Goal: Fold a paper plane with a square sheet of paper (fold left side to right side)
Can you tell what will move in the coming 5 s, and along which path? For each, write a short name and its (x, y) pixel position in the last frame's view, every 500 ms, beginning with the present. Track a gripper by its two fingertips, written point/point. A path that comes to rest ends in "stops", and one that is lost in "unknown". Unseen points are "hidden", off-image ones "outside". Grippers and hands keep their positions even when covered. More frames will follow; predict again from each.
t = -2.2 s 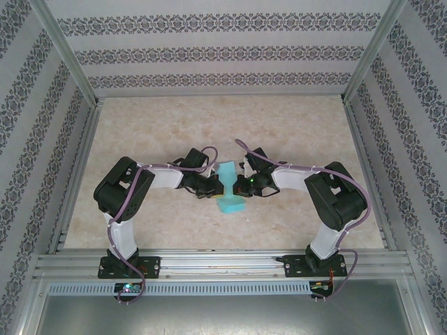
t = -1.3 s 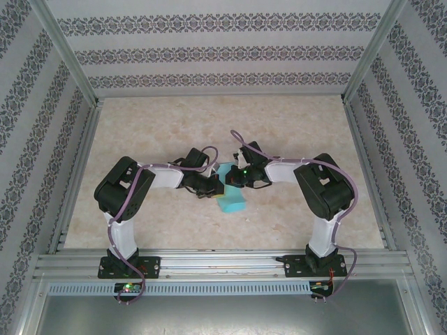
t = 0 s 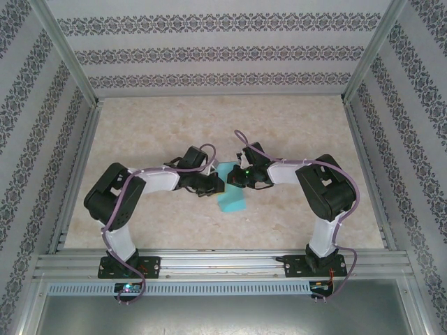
robot's left gripper: (224, 192)/(226, 192) (226, 201)/(227, 201) (224, 208)/(225, 208) (222, 214)/(223, 214) (220, 196)/(221, 196) (220, 191)/(221, 191) (220, 192)/(221, 192) (220, 192)/(221, 192) (224, 182)/(225, 182) stops
robot's right gripper: (228, 182)/(229, 182) (228, 182)/(229, 182) (229, 182)/(229, 182) (228, 182)/(229, 182) (228, 183)/(228, 183) (228, 183)/(228, 183) (230, 182)/(230, 183) (228, 195)/(228, 195) (229, 199)/(230, 199) stops

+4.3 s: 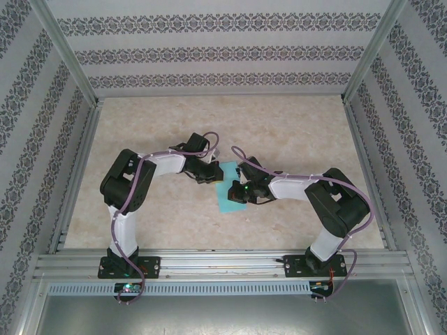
robot's left gripper: (222, 181)/(223, 180) (222, 181)/(222, 181) (217, 175)/(218, 175) (214, 163)/(216, 162) (205, 155)/(207, 154) (211, 171)/(213, 171) (216, 177)/(217, 177) (216, 178)/(217, 177) (216, 177)/(217, 177) (215, 173)/(217, 173) (217, 190)/(218, 189)
robot's right gripper: (230, 199)/(230, 199) (230, 199)/(230, 199) (229, 198)/(230, 198) (229, 198)/(229, 198) (229, 197)/(229, 198) (227, 197)/(227, 197) (226, 196)/(226, 196) (230, 185)/(236, 188) (237, 200)/(244, 203) stops

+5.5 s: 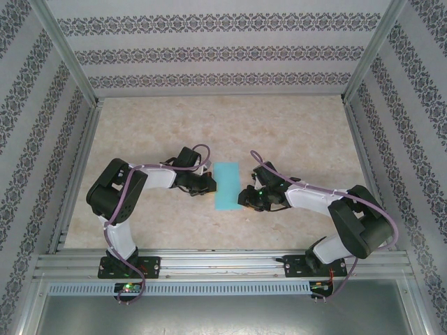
robot's right gripper: (240, 203)/(246, 205) (238, 207)/(244, 209) (236, 203)/(242, 205) (237, 204)/(244, 206) (235, 204)/(241, 206) (233, 203)/(240, 205) (233, 201)/(242, 203) (233, 201)/(242, 204) (229, 201)/(238, 203) stops

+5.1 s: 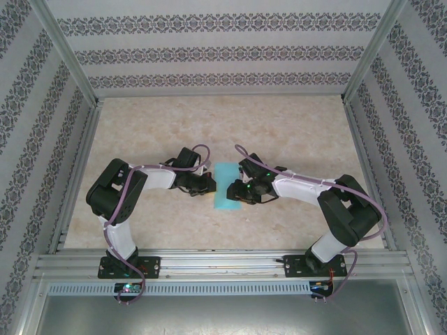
robot's left gripper: (217, 191)/(217, 191) (217, 191)/(217, 191) (217, 191)/(217, 191) (216, 191)/(217, 191) (211, 186)/(218, 185) (219, 191)/(231, 200) (230, 198)/(241, 215) (230, 197)/(234, 205) (235, 203)/(235, 203) stops
robot's right gripper: (230, 197)/(239, 200) (228, 189)/(237, 192) (230, 184)/(238, 188) (232, 178)/(237, 181) (236, 180)/(236, 180) (238, 177)/(239, 178) (238, 174)/(238, 175) (238, 175)/(238, 175) (241, 164)/(247, 168) (255, 189)/(256, 189) (243, 205)/(243, 205)

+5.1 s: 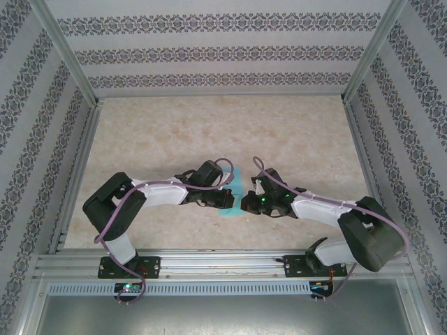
robot's left gripper: (233, 205)/(233, 205) (229, 203)/(229, 203) (227, 201)/(228, 201) (224, 200)/(225, 200) (222, 199)/(222, 199) stops
robot's right gripper: (241, 207)/(242, 207) (241, 208)/(241, 209) (240, 208)/(241, 208) (239, 208)/(240, 208) (239, 208)/(239, 208) (239, 208)/(239, 208) (239, 208)/(239, 208) (238, 208)/(239, 208) (238, 208)/(238, 208) (238, 207)/(238, 207) (230, 194)/(230, 194)

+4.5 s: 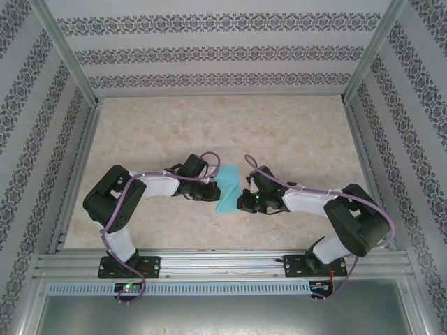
robot's left gripper: (219, 198)/(220, 198) (219, 197)/(220, 197) (219, 197)/(220, 197) (219, 197)/(220, 197) (217, 196)/(222, 196) (216, 190)/(219, 190) (222, 205)/(224, 205) (220, 209)/(222, 209) stops
robot's right gripper: (238, 207)/(238, 207) (230, 194)/(230, 194) (225, 194)/(225, 194) (226, 196)/(226, 196) (227, 197)/(227, 197) (226, 197)/(227, 197) (226, 197)/(227, 197) (226, 197)/(227, 197) (226, 197)/(227, 197) (226, 196)/(227, 196) (225, 203)/(225, 203)

